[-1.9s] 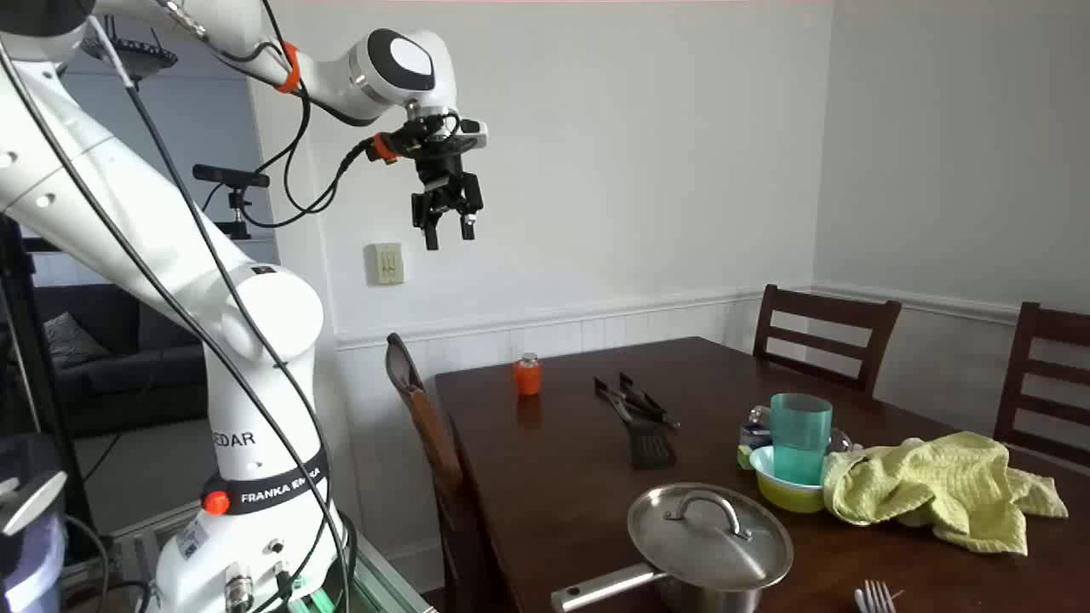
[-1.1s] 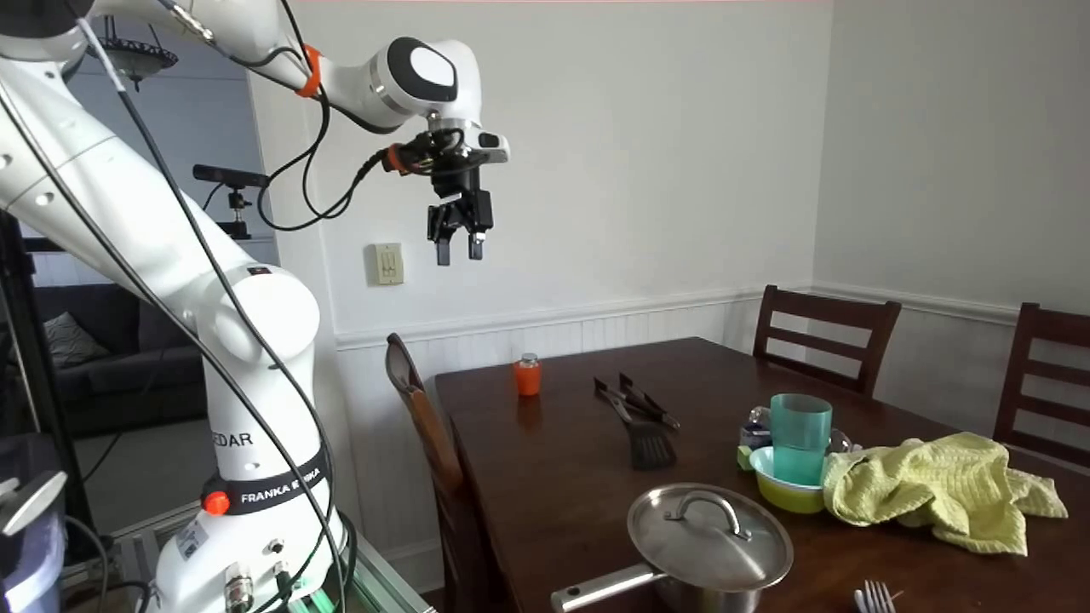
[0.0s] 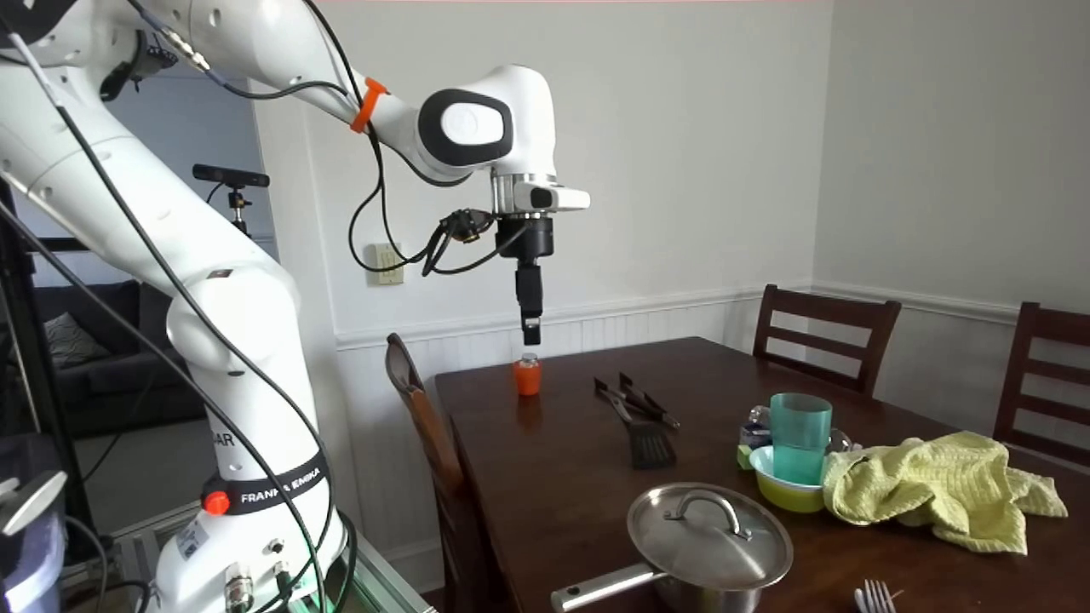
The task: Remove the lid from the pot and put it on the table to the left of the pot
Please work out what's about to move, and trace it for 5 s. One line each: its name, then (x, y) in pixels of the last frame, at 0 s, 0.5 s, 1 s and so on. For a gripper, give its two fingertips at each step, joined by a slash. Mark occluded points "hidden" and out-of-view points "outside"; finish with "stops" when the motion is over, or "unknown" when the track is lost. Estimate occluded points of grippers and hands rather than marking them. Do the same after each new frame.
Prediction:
gripper: (534, 344)/(532, 331) (536, 347)/(535, 334) (581, 381)/(582, 360) (626, 415)/(627, 387) (655, 455)/(658, 421) (663, 468)/(668, 433) (691, 495)/(698, 456) (704, 517)/(710, 478) (716, 524)/(719, 503) (722, 519)/(723, 513) (727, 511)/(728, 505)

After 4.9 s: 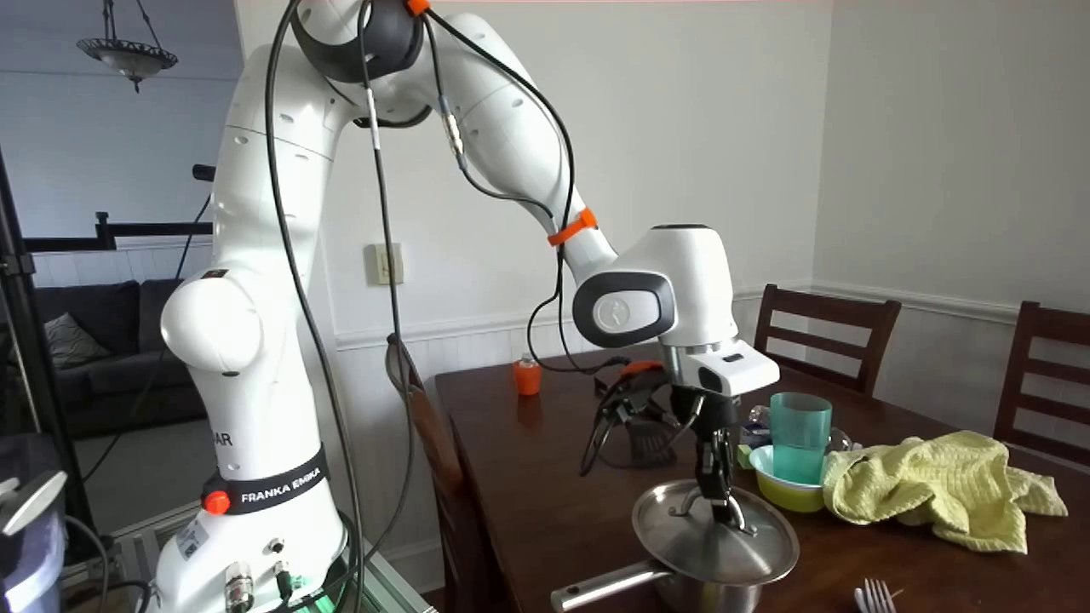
steel pot lid: (715, 531) (711, 484) (672, 442) (623, 446) (610, 459) (605, 473) (601, 487) (590, 494) stops
gripper: (725, 518)/(725, 512) (724, 476)/(724, 470) (686, 427)/(686, 423) (631, 432)/(630, 428) (620, 440)/(619, 436) (614, 459)/(613, 454) (611, 474)/(609, 469) (599, 482)/(599, 477) (596, 487)/(595, 478) (600, 487)/(596, 463) (614, 450)/(607, 422)

